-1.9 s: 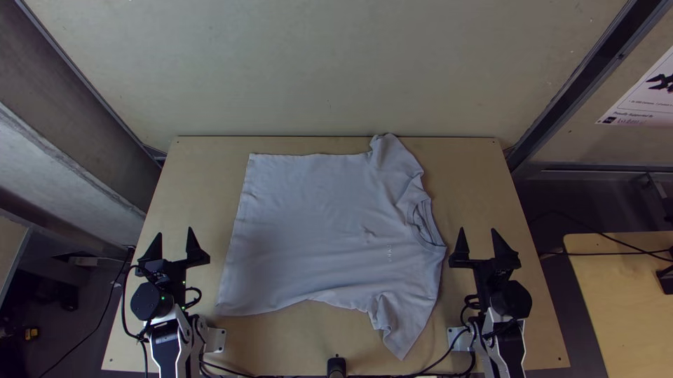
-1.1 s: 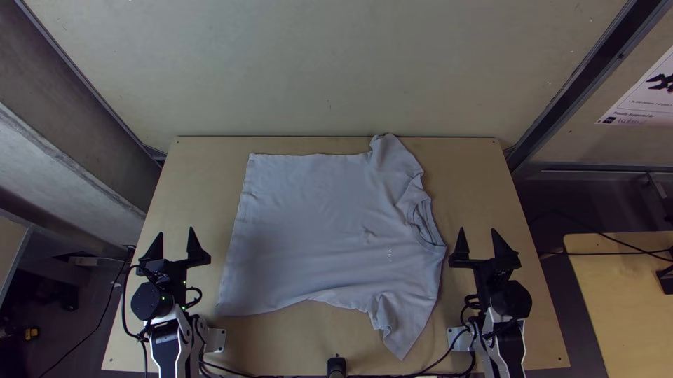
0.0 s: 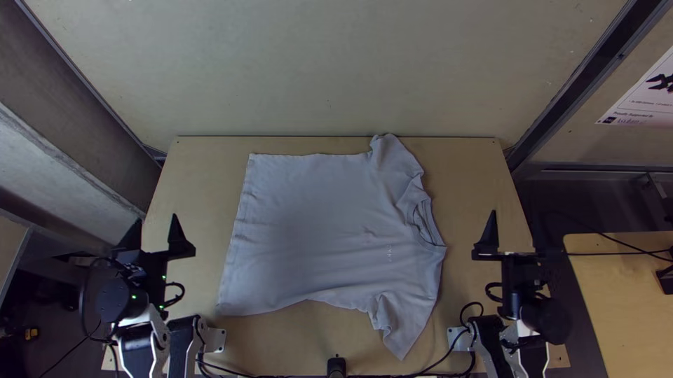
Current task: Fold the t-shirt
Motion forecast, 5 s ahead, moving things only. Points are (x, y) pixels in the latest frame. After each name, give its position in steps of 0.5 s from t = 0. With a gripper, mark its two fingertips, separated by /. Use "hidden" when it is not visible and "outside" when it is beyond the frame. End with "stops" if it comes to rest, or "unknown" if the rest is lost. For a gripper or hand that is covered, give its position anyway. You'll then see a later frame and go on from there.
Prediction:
robot's left gripper: (142, 217)/(181, 212) (118, 154)/(161, 150) (151, 114)/(187, 110) (198, 122)/(228, 119) (219, 143)/(245, 140) (231, 158)/(256, 158) (237, 156)/(261, 156) (240, 156)/(265, 157) (236, 152)/(260, 152) (233, 151)/(258, 151) (234, 147)/(258, 147)
robot's right gripper: (491, 207)/(535, 208) (507, 137)/(559, 136) (486, 83)/(529, 82) (448, 104)/(481, 107) (435, 114)/(464, 120) (428, 120)/(455, 127) (428, 121)/(455, 127) (414, 140)/(439, 144) (398, 151)/(422, 155) stops

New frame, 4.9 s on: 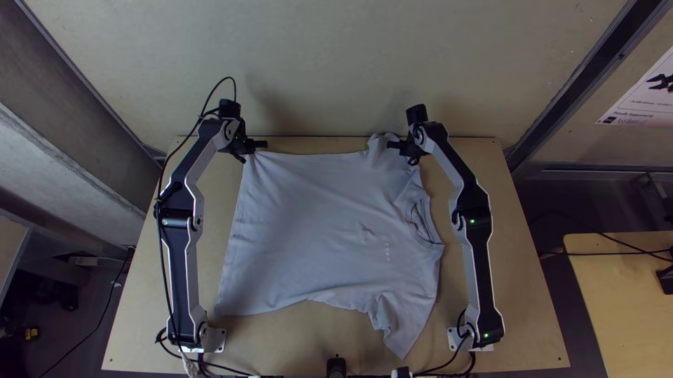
light grey t-shirt: (336, 232) (336, 229) (334, 230) (333, 237) (332, 245) stops
robot's left gripper: (233, 150)/(258, 150) (234, 143)/(258, 141) (227, 148)/(252, 145) (219, 155)/(245, 151) (220, 177)/(247, 174) (224, 191)/(251, 189) (222, 199)/(249, 197) (211, 196)/(240, 195) (199, 212)/(230, 213) (197, 268)/(227, 275) (200, 289)/(228, 298)
robot's right gripper: (395, 151)/(418, 154) (408, 137)/(432, 142) (415, 152)/(441, 155) (416, 172)/(444, 173) (418, 196)/(447, 196) (417, 216)/(444, 215) (418, 219)/(445, 218) (433, 211)/(463, 212) (442, 221)/(476, 223) (429, 253)/(463, 250) (426, 275)/(458, 270)

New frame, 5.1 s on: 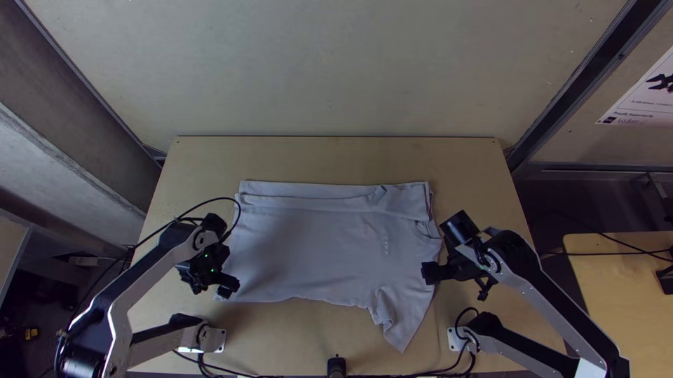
light grey t-shirt: (332, 250) (332, 250) (333, 249) (334, 248) (334, 247) (334, 245) (333, 231) (333, 219) (334, 214) stops
robot's left gripper: (201, 289)/(228, 299) (204, 292)/(230, 303) (208, 287)/(234, 298) (207, 281)/(233, 291) (206, 277)/(231, 287) (209, 269)/(235, 278) (208, 254)/(235, 260) (207, 224)/(235, 229) (212, 205)/(239, 209) (220, 193)/(245, 197) (223, 194)/(247, 196)
robot's right gripper: (425, 276)/(457, 271) (423, 288)/(453, 282) (417, 309)/(448, 304) (406, 314)/(436, 309) (403, 318)/(432, 313) (398, 303)/(427, 299) (415, 272)/(444, 273) (421, 234)/(451, 237) (419, 211)/(447, 215) (414, 193)/(440, 198) (421, 185)/(446, 189)

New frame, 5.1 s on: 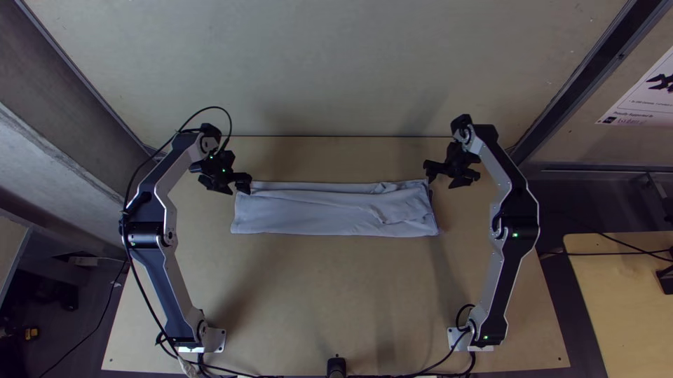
light grey t-shirt: (334, 209) (334, 209) (334, 209) (336, 209) (331, 209) (298, 209) (266, 208) (243, 208) (257, 208) (270, 208) (281, 209)
robot's left gripper: (225, 194)/(249, 194) (217, 197)/(235, 189) (220, 210)/(235, 199) (246, 206)/(260, 198) (267, 204)/(286, 201) (257, 207)/(279, 204) (196, 212)/(220, 207) (155, 202)/(182, 196) (175, 188)/(206, 187) (229, 187)/(259, 189) (270, 193)/(298, 199)
robot's right gripper: (426, 182)/(451, 188) (439, 159)/(466, 166) (440, 154)/(467, 162) (435, 154)/(463, 162) (433, 161)/(461, 168) (433, 166)/(461, 173) (431, 174)/(458, 181) (434, 177)/(461, 184) (440, 183)/(467, 191) (450, 190)/(477, 199) (454, 201)/(480, 211)

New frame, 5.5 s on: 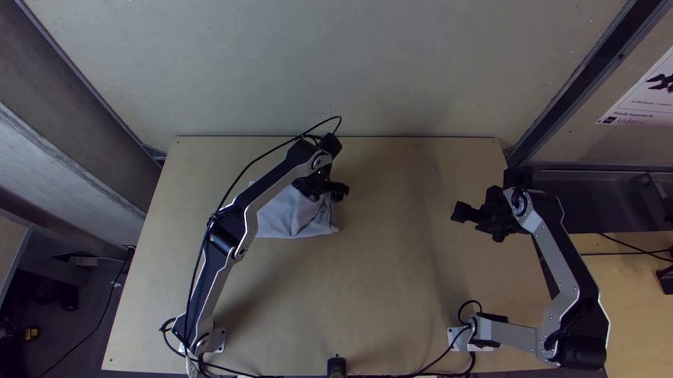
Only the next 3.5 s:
robot's left gripper: (311, 198)/(337, 202) (337, 193)/(363, 195) (295, 158)/(322, 158) (207, 136)/(240, 135) (150, 158)/(190, 157) (153, 207)/(193, 207) (172, 224)/(208, 224) (179, 235)/(213, 234)
robot's right gripper: (449, 217)/(475, 227) (444, 226)/(470, 235) (455, 192)/(483, 198) (487, 142)/(522, 147) (499, 149)/(544, 146) (499, 202)/(546, 200) (469, 223)/(506, 222) (458, 230)/(492, 229)

